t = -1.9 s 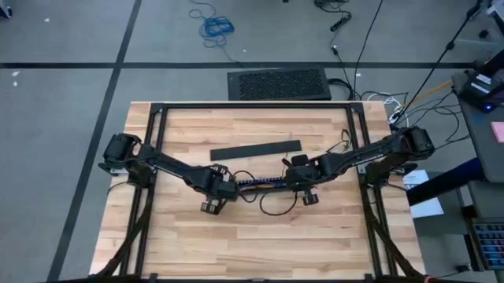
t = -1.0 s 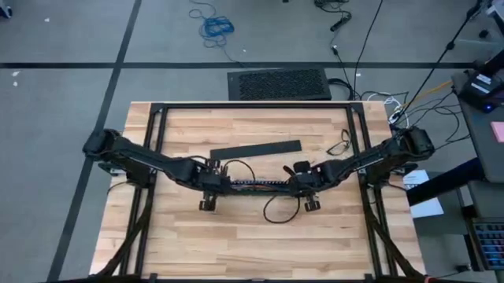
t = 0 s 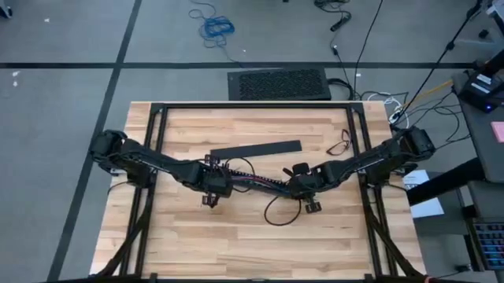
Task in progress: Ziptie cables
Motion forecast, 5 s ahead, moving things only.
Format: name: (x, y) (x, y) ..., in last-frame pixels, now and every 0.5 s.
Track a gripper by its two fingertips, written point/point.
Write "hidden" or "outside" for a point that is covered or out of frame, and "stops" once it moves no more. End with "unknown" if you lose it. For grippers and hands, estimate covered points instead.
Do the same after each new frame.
black slotted cable duct with wires: (258, 183) (258, 177) (260, 177) (261, 178) (269, 188) (272, 192) (275, 194) (277, 197) (277, 198) (281, 204) (283, 205)
black zip tie: hidden hidden hidden (241, 147) (239, 157) (249, 172) (246, 175) (243, 177) (243, 185) (248, 195) (250, 197)
left gripper: (222, 180)/(224, 173) (223, 168)/(224, 162) (225, 166)/(227, 159) (228, 165)/(230, 159) (233, 182)/(233, 176) (237, 191)/(237, 186) (237, 189)/(238, 183) (237, 187)/(238, 181) (239, 193)/(239, 186) (241, 204)/(241, 198) (242, 207)/(242, 200)
right gripper: (291, 194)/(290, 188) (291, 195)/(289, 189) (286, 194)/(284, 186) (280, 193)/(278, 182) (257, 189)/(257, 178) (249, 193)/(248, 186) (250, 193)/(249, 186) (251, 192)/(250, 186) (252, 196)/(251, 189) (254, 203)/(252, 197) (254, 205)/(253, 198)

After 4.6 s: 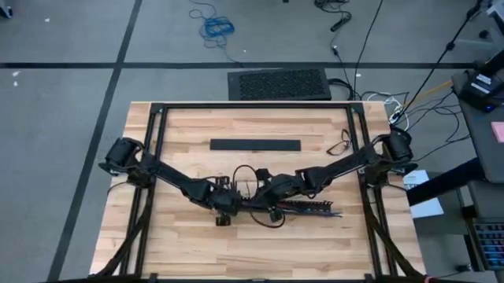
black zip tie: hidden hidden hidden hidden hidden hidden hidden (324, 182) hidden hidden (322, 196)
left gripper: (241, 207)/(241, 200) (243, 207)/(243, 200) (244, 207)/(244, 200) (246, 207)/(246, 200) (250, 208)/(250, 202) (254, 208)/(254, 203) (256, 208)/(256, 203) (256, 208)/(256, 203) (255, 208)/(255, 203) stops

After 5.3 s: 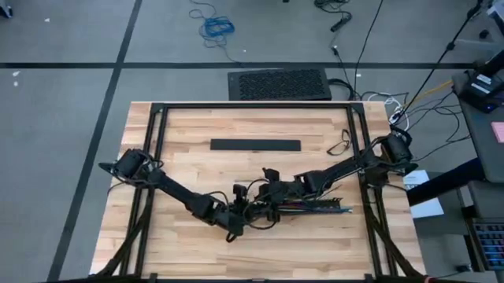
black slotted cable duct with wires: (291, 208) (291, 208) (290, 209) (289, 210) (288, 210) (288, 210) (288, 210) (287, 209) (283, 204) (271, 208) (269, 208)
black zip tie: (257, 200) (257, 200) (256, 197) (254, 187) (253, 181) (253, 181) (253, 181) (253, 180) (251, 174) (238, 177) (236, 178)
black zip tie: (322, 196) (323, 196) (325, 197) hidden hidden hidden hidden (328, 201) (317, 197) (307, 201) (306, 201)
left gripper: (252, 209)/(252, 204) (252, 209)/(252, 204) (252, 210)/(252, 205) (253, 214)/(252, 204) (263, 216)/(262, 202) (282, 214)/(282, 200) (304, 210)/(304, 198) (301, 209)/(301, 200) (293, 208)/(294, 200) (283, 211)/(284, 203) (290, 212)/(291, 202)
right gripper: (256, 201)/(255, 196) (255, 201)/(254, 195) (255, 200)/(255, 194) (262, 203)/(261, 195) (284, 207)/(284, 194) (314, 209)/(317, 196) (332, 214)/(336, 204) (335, 211)/(339, 202) (335, 211)/(339, 202) (333, 212)/(337, 203) (320, 215)/(324, 204)

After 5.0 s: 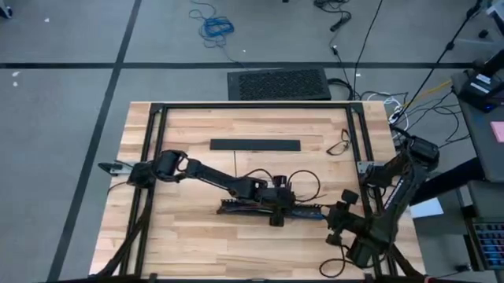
black slotted cable duct with wires: (269, 208) (269, 208) (268, 208) (268, 208) (267, 208) (266, 208) (265, 209) (265, 209) (265, 210) (262, 210) (257, 207)
black zip tie: (236, 178) (236, 178) (236, 178) (235, 178) (234, 178) (232, 178) (230, 179) (229, 180) (228, 182) (222, 183) (215, 184)
black zip tie: (306, 201) (306, 201) (304, 201) hidden hidden hidden hidden hidden hidden hidden (283, 178)
left gripper: (290, 212)/(291, 202) (293, 211)/(294, 204) (293, 211)/(294, 205) (292, 211)/(293, 205) (292, 211)/(293, 205) (290, 211)/(291, 205) (290, 211)/(290, 206) (289, 211)/(290, 205) (288, 212)/(289, 206) (284, 210)/(285, 202) (267, 206)/(266, 195)
right gripper: (320, 215)/(324, 204) (306, 211)/(311, 201) (297, 208)/(300, 199) (293, 207)/(295, 201) (292, 206)/(293, 201) (289, 205)/(290, 200) (287, 204)/(288, 200) (286, 203)/(287, 198) (286, 201)/(287, 196) (289, 200)/(291, 192) (298, 200)/(302, 188)

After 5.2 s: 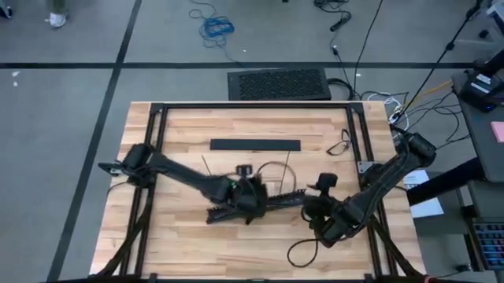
black slotted cable duct with wires: (257, 207) (254, 207) (255, 207) (250, 204) (245, 201) (239, 198) stops
black zip tie: (214, 184) (214, 183) (214, 183) (209, 174) (205, 170) stops
black zip tie: (283, 178) (283, 178) (283, 178) (280, 177) (275, 176) (270, 175) stops
left gripper: (254, 206)/(252, 193) (226, 215)/(218, 208) (232, 208)/(225, 204) (218, 205)/(213, 201) (212, 201)/(207, 197) (206, 197)/(201, 193) (211, 177)/(209, 170) (217, 157)/(217, 147) (218, 148)/(219, 139) stops
right gripper: (302, 201)/(306, 189) (287, 207)/(287, 195) (282, 206)/(281, 199) (273, 206)/(272, 200) (269, 204)/(268, 197) (265, 201)/(263, 194) (282, 178)/(281, 170) (299, 155)/(298, 146) (302, 151)/(303, 141) stops

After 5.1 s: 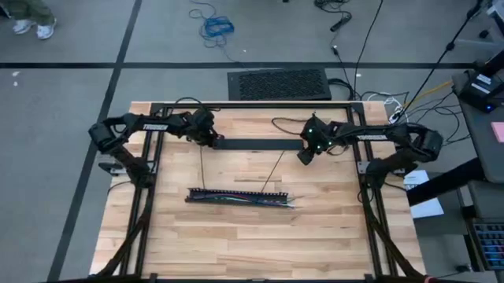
flat black duct cover: (258, 145) (259, 145) (259, 145) (259, 145) (259, 146) (261, 149) (263, 152) (263, 154) (261, 153) (264, 148) (267, 133)
left gripper: (220, 146)/(222, 138) (220, 146)/(222, 138) (220, 146)/(222, 138) (220, 146)/(222, 138) (221, 146)/(222, 139) (222, 148)/(224, 140) (224, 149)/(226, 141) (224, 149)/(227, 142) (225, 150)/(227, 143) (228, 144)/(230, 137) (230, 135)/(231, 128)
right gripper: (300, 150)/(300, 140) (302, 149)/(302, 140) (299, 148)/(300, 141) (300, 149)/(300, 142) (300, 150)/(301, 143) (300, 156)/(302, 149) (301, 161)/(302, 154) (299, 164)/(300, 157) (296, 162)/(297, 155) (295, 158)/(297, 151) (295, 144)/(297, 138)

